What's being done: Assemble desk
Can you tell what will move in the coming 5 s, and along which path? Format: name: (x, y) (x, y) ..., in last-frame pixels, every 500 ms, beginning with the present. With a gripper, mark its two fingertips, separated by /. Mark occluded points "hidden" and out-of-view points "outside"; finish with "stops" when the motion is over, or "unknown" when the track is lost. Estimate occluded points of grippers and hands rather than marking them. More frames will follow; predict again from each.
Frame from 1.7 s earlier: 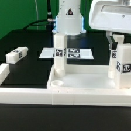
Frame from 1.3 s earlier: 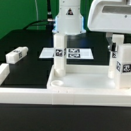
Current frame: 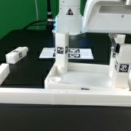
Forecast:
white desk top: (87, 78) (87, 78) (87, 78) (87, 78) (88, 78) (89, 78) (90, 79) stops
gripper: (119, 52)/outside (119, 51)/outside (119, 51)/outside (120, 51)/(130, 54) (122, 51)/(129, 55) (126, 52)/(128, 56) (130, 52)/(130, 56) (128, 51)/outside (122, 51)/outside (117, 52)/outside (113, 53)/outside

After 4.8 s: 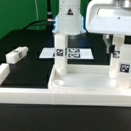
gripper: (114, 53)/outside (113, 53)/outside (121, 54)/outside (121, 53)/outside (124, 53)/(130, 56) (127, 53)/(129, 56) (126, 52)/outside (118, 52)/outside (115, 53)/outside (113, 54)/outside (115, 54)/outside

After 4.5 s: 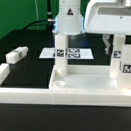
white desk leg: (126, 66) (126, 66) (123, 66) (116, 65) (119, 64) (120, 64) stops
white desk top: (91, 80) (91, 80) (88, 78) (83, 76) (86, 77) stops
white desk leg: (61, 52) (61, 52) (62, 50) (64, 46) (60, 49) (58, 50) stops
white desk leg: (118, 53) (118, 53) (118, 53) (117, 53) (113, 52) stops
gripper: (113, 54)/outside (115, 54)/outside (119, 54)/outside (111, 53)/(124, 55) (103, 47)/(130, 51) (67, 30)/(93, 32) (69, 31)/(95, 33) (33, 24)/(56, 25) (27, 25)/(50, 27) (10, 37)/(28, 39) (7, 39)/(25, 41)

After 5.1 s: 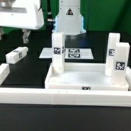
white desk leg: (17, 55) (17, 55) (17, 55) (17, 55) (17, 55) (17, 55) (17, 55) (16, 55) (16, 53) (18, 46) (17, 44)
gripper: (5, 41)/(21, 44) (1, 46)/(17, 49) (0, 48)/(17, 49) (2, 48)/(18, 49) (3, 51)/(19, 53) (5, 50)/(20, 52) (4, 52)/(20, 54) (3, 54)/(19, 56) (8, 55)/(15, 56) (10, 46)/(17, 47) (10, 42)/(17, 44)

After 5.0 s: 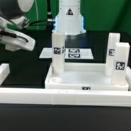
white desk leg: (17, 44) (21, 40) (21, 41) (23, 43) (27, 45) (33, 45) (44, 45) (48, 45) (58, 46) (53, 48) (54, 48)
gripper: (10, 42)/(17, 44) (14, 36)/(22, 38) (14, 37)/(23, 38) (17, 34)/(26, 36) (20, 34)/(30, 35) (28, 32)/(40, 34) (38, 32)/(50, 33) (42, 33)/(54, 33) (51, 34)/(64, 34) (48, 34)/(60, 35) (49, 34)/(61, 35)

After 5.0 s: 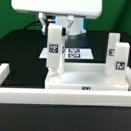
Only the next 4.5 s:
white desk leg: (120, 64) (120, 64) (120, 64) (120, 64) (120, 64) (120, 64) (120, 64) (119, 64) (118, 63) (117, 63)
white desk leg: (54, 48) (56, 45) (53, 45) (54, 51) (54, 55) (52, 54) (55, 55) (54, 58) (54, 60) (52, 61)
white desk top: (86, 77) (86, 77) (86, 77) (86, 77) (86, 77) (86, 77) (86, 77) (86, 77) (84, 77) (83, 77)
white desk leg: (58, 50) (58, 50) (58, 50) (58, 50) (58, 50) (58, 50) (58, 50) (58, 50) (56, 50) (55, 50)
white desk leg: (113, 51) (113, 51) (113, 51) (113, 51) (113, 51) (113, 51) (113, 51) (112, 51) (110, 51) (109, 51)
gripper: (49, 34)/(61, 35) (49, 31)/(62, 32) (46, 32)/(59, 32) (48, 38)/(61, 38) (48, 42)/(61, 42) (47, 41)/(59, 41) (49, 42)/(61, 42) (49, 45)/(61, 46) (48, 47)/(60, 48) (41, 47)/(67, 49)

